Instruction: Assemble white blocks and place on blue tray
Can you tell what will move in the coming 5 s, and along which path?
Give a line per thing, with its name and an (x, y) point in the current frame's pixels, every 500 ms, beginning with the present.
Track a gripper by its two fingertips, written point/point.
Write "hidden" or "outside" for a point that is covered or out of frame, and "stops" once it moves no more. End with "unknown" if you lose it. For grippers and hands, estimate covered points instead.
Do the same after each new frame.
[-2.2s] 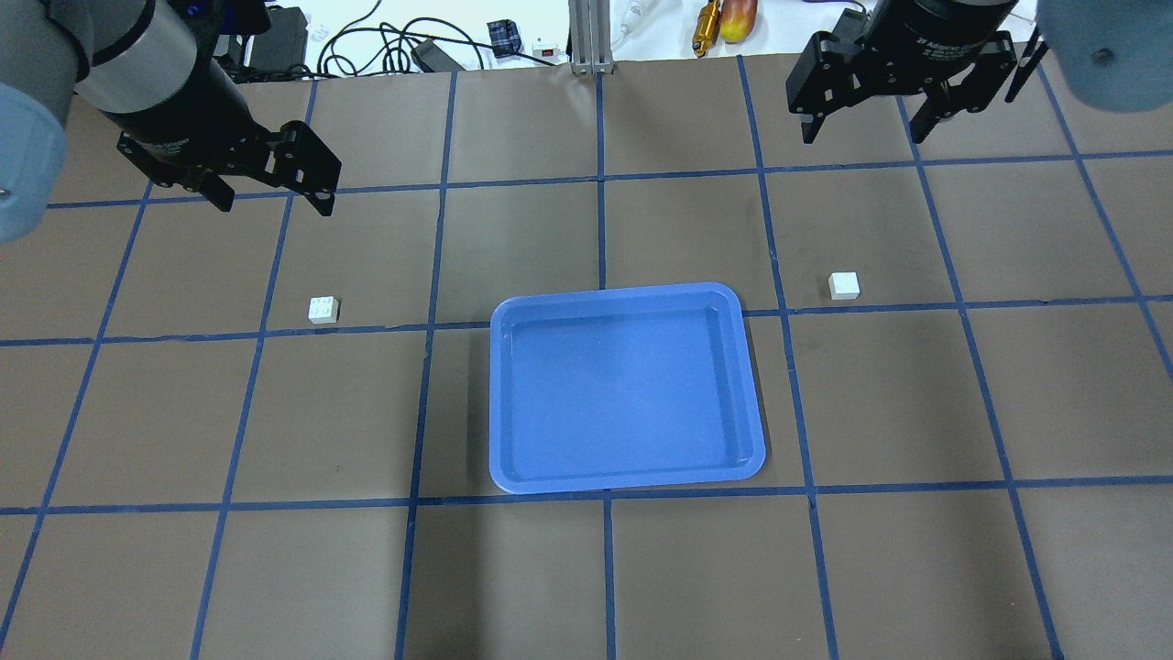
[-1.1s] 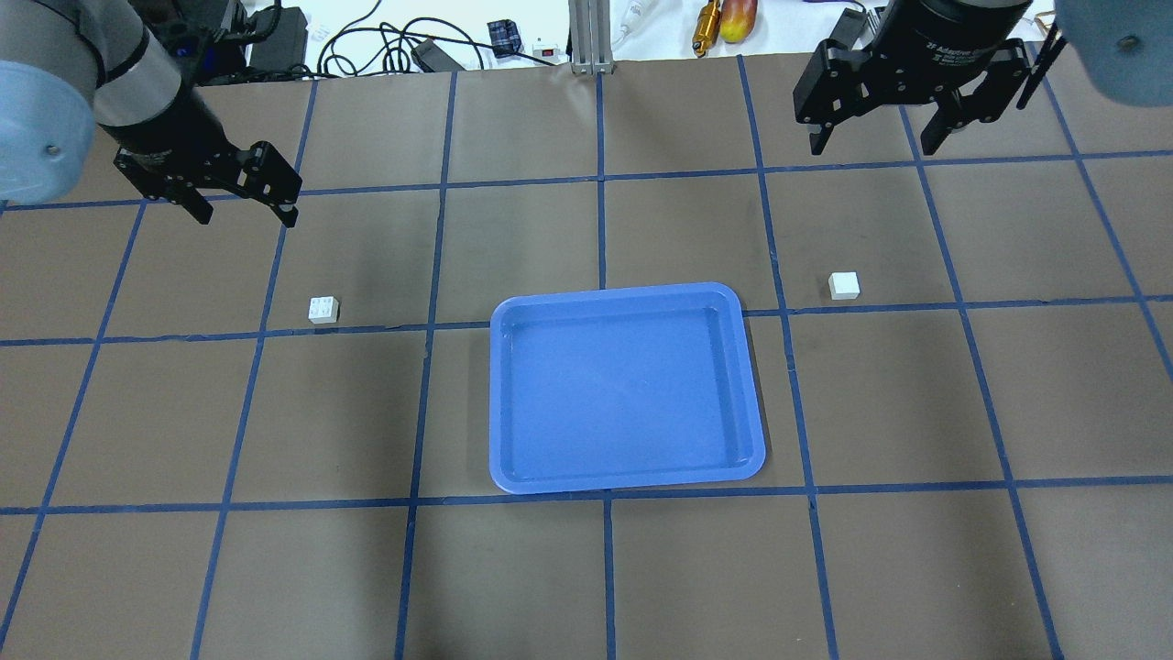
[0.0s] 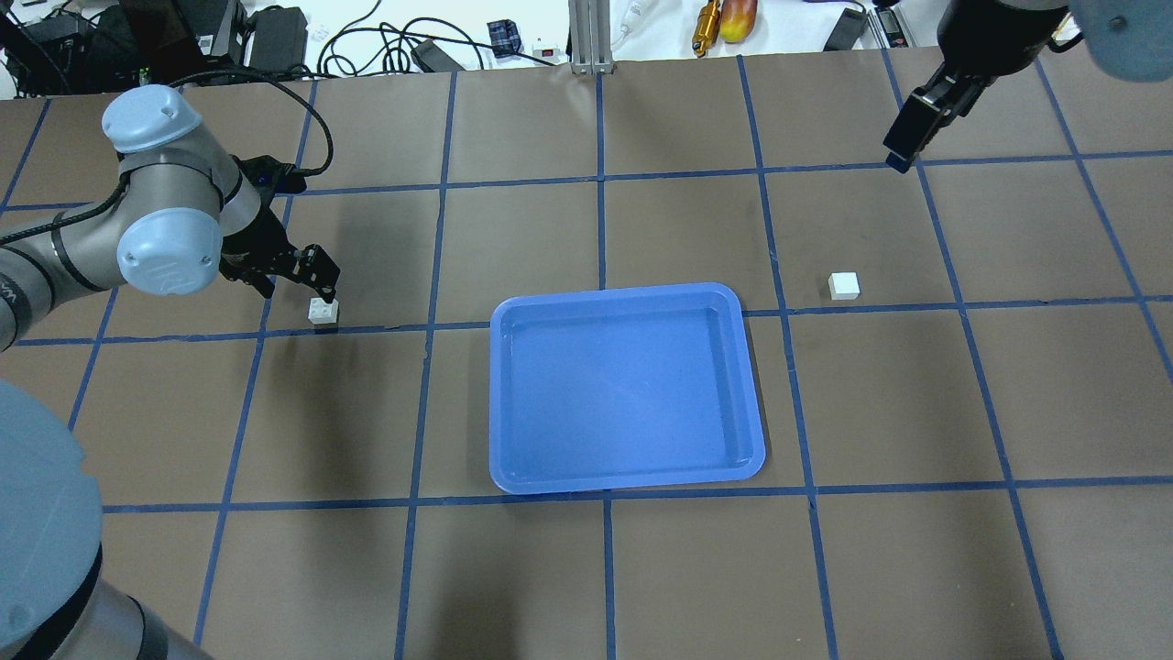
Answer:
white block: (324, 310) (324, 310) (323, 310) (342, 303) (390, 292) (505, 317) (559, 345) (603, 367) (604, 379) stops
white block: (843, 286) (843, 286) (843, 286) (843, 286) (843, 286) (843, 286) (844, 286) (843, 286) (815, 279) (763, 288) (674, 322)
robot's left gripper: (275, 295)/(332, 299) (295, 313)/(345, 316) (311, 318)/(344, 320) (323, 309)/(345, 309) (387, 298)/(410, 295) (504, 329)/(528, 321) (559, 358)/(584, 349) (596, 377)/(621, 372) (594, 395)/(622, 390) (564, 389)/(626, 373) (550, 363)/(583, 347)
robot's right gripper: (897, 166)/(953, 114) (921, 182)/(943, 125) (929, 229)/(931, 173) (910, 266)/(907, 212) (879, 303)/(872, 250) (859, 314)/(850, 262) (846, 310)/(840, 275) (844, 297)/(841, 276) (832, 284)/(829, 262) (759, 297)/(757, 274) (668, 331)/(667, 306)

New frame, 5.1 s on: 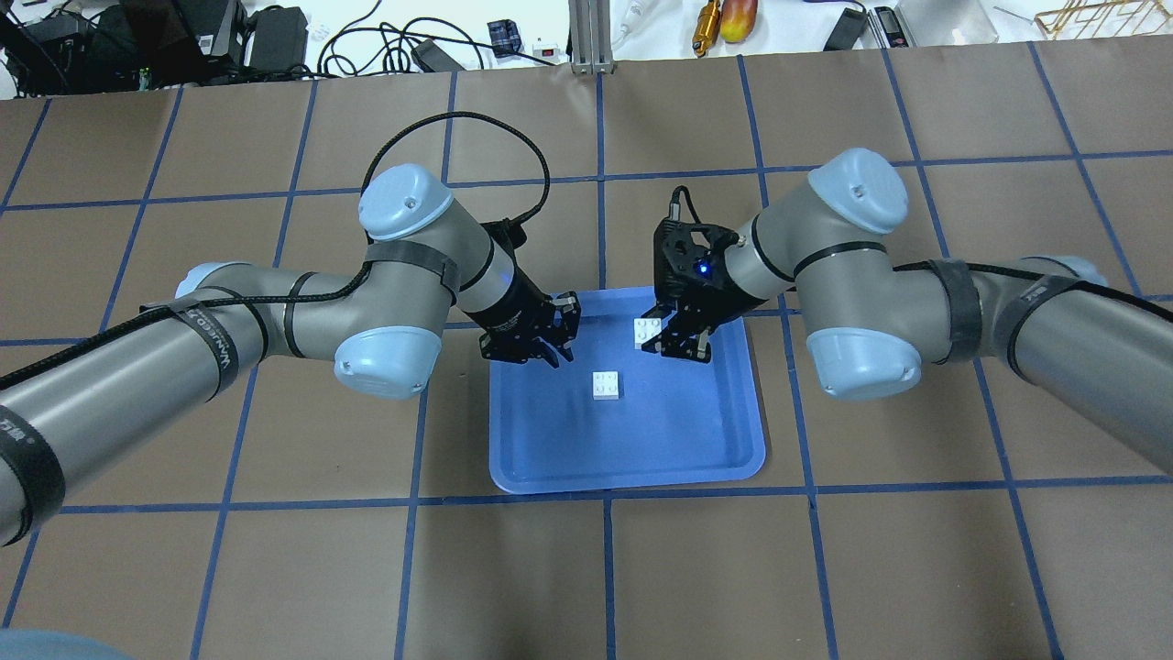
white block: (649, 332) (641, 354) (636, 370) (635, 374) (634, 379) stops
robot's left gripper: (558, 363)/(572, 356) (571, 378)/(571, 378) (574, 384)/(574, 384) (574, 387)/(574, 387) (576, 388)/(576, 388) (582, 388)/(583, 388) stops
robot's right gripper: (648, 346)/(647, 322) (633, 378)/(633, 353) (634, 383)/(634, 359) (634, 387)/(634, 363) (634, 392)/(634, 368) (630, 395)/(630, 371) (626, 397)/(626, 373) (630, 410)/(633, 353) (634, 354)/(645, 294) (695, 295)/(710, 231) (785, 213)/(802, 143)

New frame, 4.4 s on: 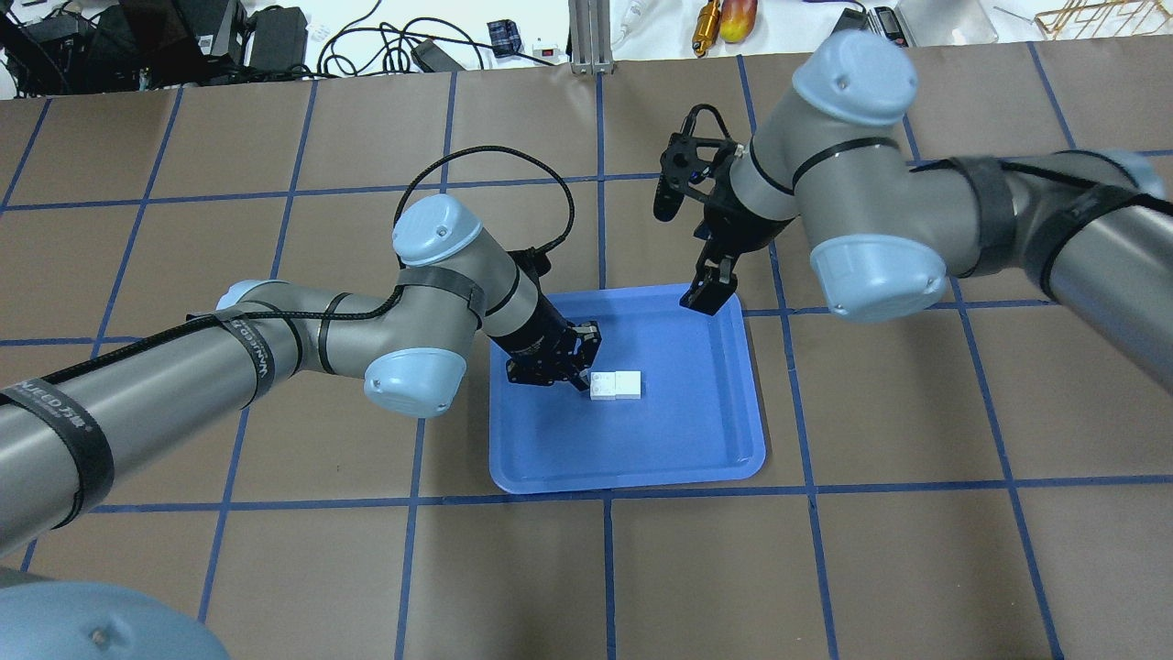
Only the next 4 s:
robot's left gripper: (585, 385)/(585, 385) (587, 384)/(587, 384) (592, 386)/(593, 385) (584, 345)/(585, 345) (525, 272)/(526, 272) (412, 231)/(412, 231) (269, 217)/(279, 217) (241, 200)/(313, 198) (240, 196)/(331, 186)
robot's right gripper: (685, 303)/(699, 240) (776, 220)/(793, 151) (823, 196)/(850, 121) (806, 183)/(876, 131) (788, 152)/(888, 137) (784, 138)/(886, 130) (784, 165)/(882, 156) (786, 174)/(884, 165) (796, 165)/(895, 156)

